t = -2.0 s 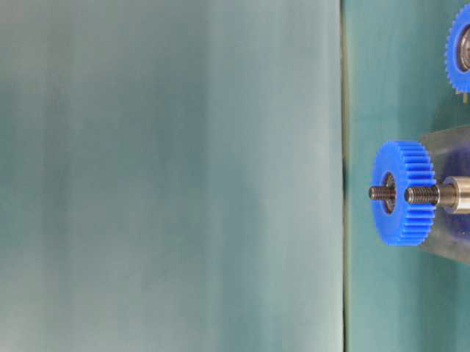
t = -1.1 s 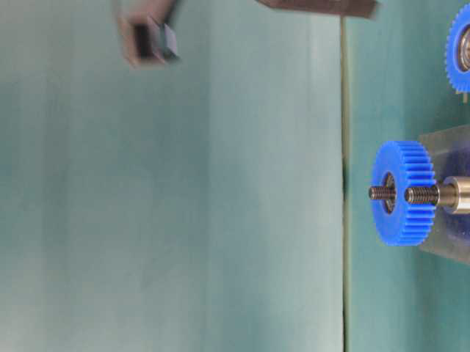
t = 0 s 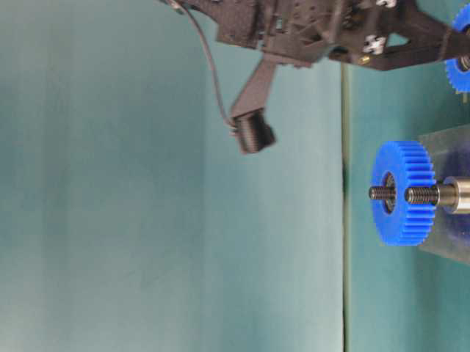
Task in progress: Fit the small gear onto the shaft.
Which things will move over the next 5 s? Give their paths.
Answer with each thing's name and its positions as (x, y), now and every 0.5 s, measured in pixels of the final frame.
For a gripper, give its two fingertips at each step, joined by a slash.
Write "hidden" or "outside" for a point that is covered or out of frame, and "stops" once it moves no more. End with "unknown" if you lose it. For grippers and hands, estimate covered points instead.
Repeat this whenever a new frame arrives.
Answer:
small blue gear: (467, 48) (466, 45) (365, 120) (397, 174) (411, 195) (417, 195) (426, 194) (427, 194) (430, 195) stops
black robot gripper: (469, 45)/(466, 44) (469, 44)/(467, 43) (350, 117)/(348, 115) (383, 172)/(381, 169) (398, 194)/(396, 191) (393, 198)/(391, 195) (389, 208)/(386, 206) (398, 208)/(396, 205) (396, 163)/(394, 161) (364, 190)/(362, 187) (404, 189)/(402, 186)

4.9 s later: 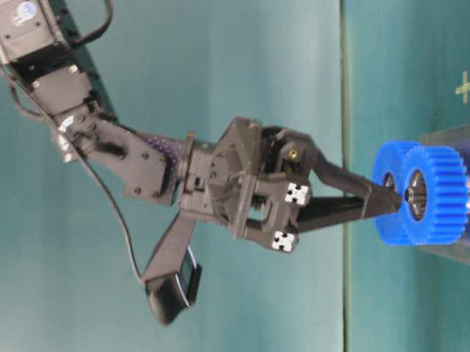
black robot gripper: (401, 202)/(399, 199) (419, 124)/(416, 122) (403, 226)/(401, 223) (409, 160)/(407, 157) (431, 141)/(429, 138) (372, 221)/(370, 218) (400, 188)/(398, 185) (427, 153)/(425, 150) (320, 107)/(318, 105) (316, 113)/(314, 111) (320, 96)/(318, 94)

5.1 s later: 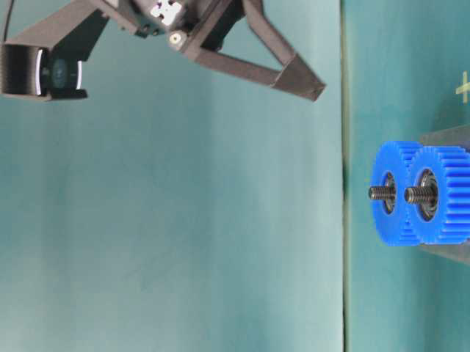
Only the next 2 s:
black robot gripper: (321, 92)/(319, 90) (335, 88)/(333, 86) (350, 82)/(348, 80) (360, 74)/(358, 72) (351, 87)/(350, 85)

